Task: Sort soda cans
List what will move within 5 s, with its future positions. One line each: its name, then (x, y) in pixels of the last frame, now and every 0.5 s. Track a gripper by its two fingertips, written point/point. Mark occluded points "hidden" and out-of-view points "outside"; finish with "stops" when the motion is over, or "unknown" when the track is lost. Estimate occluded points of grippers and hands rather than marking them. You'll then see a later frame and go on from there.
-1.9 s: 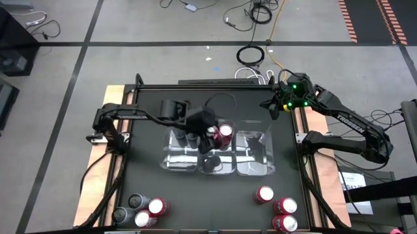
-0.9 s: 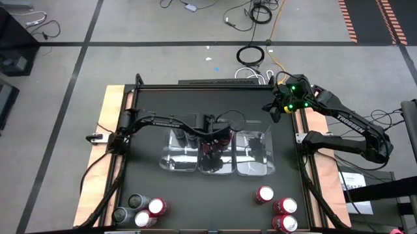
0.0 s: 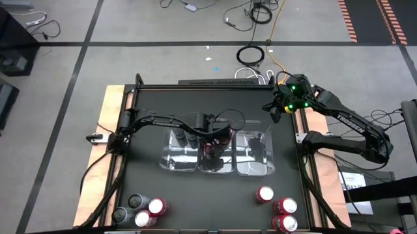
robot's left gripper: (207, 135)/(216, 148) (209, 138)/(216, 152) (206, 134)/(215, 146) (204, 126)/(214, 138) (189, 105)/(199, 119) (179, 111)/(181, 127) (160, 112)/(164, 127) (159, 113)/(163, 127) (153, 114)/(156, 128) (162, 124)/(163, 139) (165, 127)/(166, 141)
robot's right gripper: (261, 108)/(262, 107) (262, 108)/(262, 107) (262, 109)/(263, 108) (262, 109)/(263, 108) (263, 109)/(263, 108) (264, 107)/(264, 107) (263, 116)/(263, 116) (265, 151)/(265, 151) (269, 161)/(269, 161) (272, 169)/(272, 169) (273, 174)/(273, 174)

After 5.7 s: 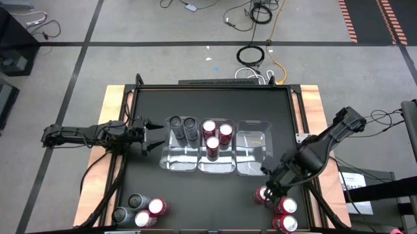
red soda can: (263, 195) (263, 195) (263, 195) (263, 195) (263, 195) (263, 195) (263, 195) (262, 196) (251, 201) (240, 160) (247, 152)
robot's right gripper: (272, 186)/(273, 184) (273, 202)/(279, 192) (272, 204)/(280, 190) (268, 204)/(278, 189) (267, 204)/(278, 189) (261, 205)/(274, 192) (257, 204)/(271, 191) (257, 200)/(267, 192) (252, 204)/(261, 195) (242, 163)/(253, 155) (254, 140)/(266, 133)

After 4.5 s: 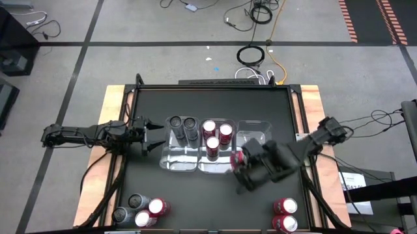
red soda can: (240, 160) (247, 152) (253, 143) (257, 138) stops
robot's right gripper: (242, 163)/(253, 155) (254, 140)/(266, 133) (256, 134)/(268, 130) (254, 135)/(267, 130) (254, 132)/(268, 126) (251, 133)/(266, 127) (268, 176)/(285, 173) (280, 196)/(297, 193) (279, 205)/(295, 201) (281, 206)/(297, 202) (279, 198)/(295, 194)

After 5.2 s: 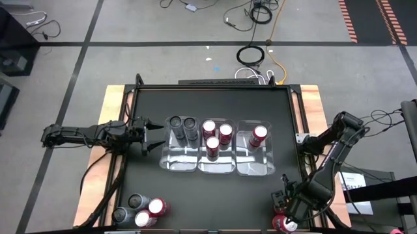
red soda can: (285, 206) hidden hidden hidden hidden (252, 148) (244, 141) (240, 139) (241, 138) stops
robot's right gripper: (283, 200)/(300, 196) (280, 211)/(296, 207) (281, 211)/(294, 207) (282, 197)/(294, 193) (267, 175)/(279, 170) (255, 150)/(266, 144) (248, 141)/(259, 134) (242, 141)/(251, 132) (243, 137)/(249, 126) (244, 140)/(249, 129) (244, 141)/(250, 128)

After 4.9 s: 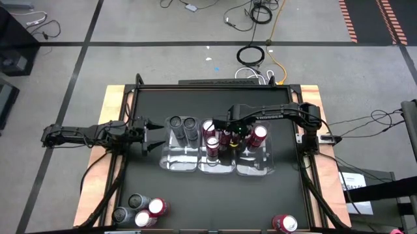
robot's right gripper: (244, 141)/(249, 129) (245, 140)/(250, 126) (245, 140)/(251, 127) (245, 140)/(252, 125) (239, 134)/(249, 120) (242, 145)/(258, 136) (258, 187)/(277, 182) (277, 208)/(297, 203) (279, 217)/(296, 209) (279, 226)/(295, 215) (283, 230)/(297, 219)

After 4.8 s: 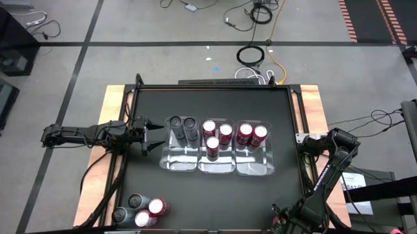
red soda can: (283, 224) (274, 208) (265, 192) (255, 177) (256, 167) (256, 157) (257, 148) (257, 149) stops
robot's right gripper: (282, 230)/(296, 219) (286, 230)/(297, 221) (277, 219)/(288, 212) (257, 184)/(266, 177) (261, 154)/(272, 148) (255, 152)/(264, 143) (255, 152)/(263, 141) stops

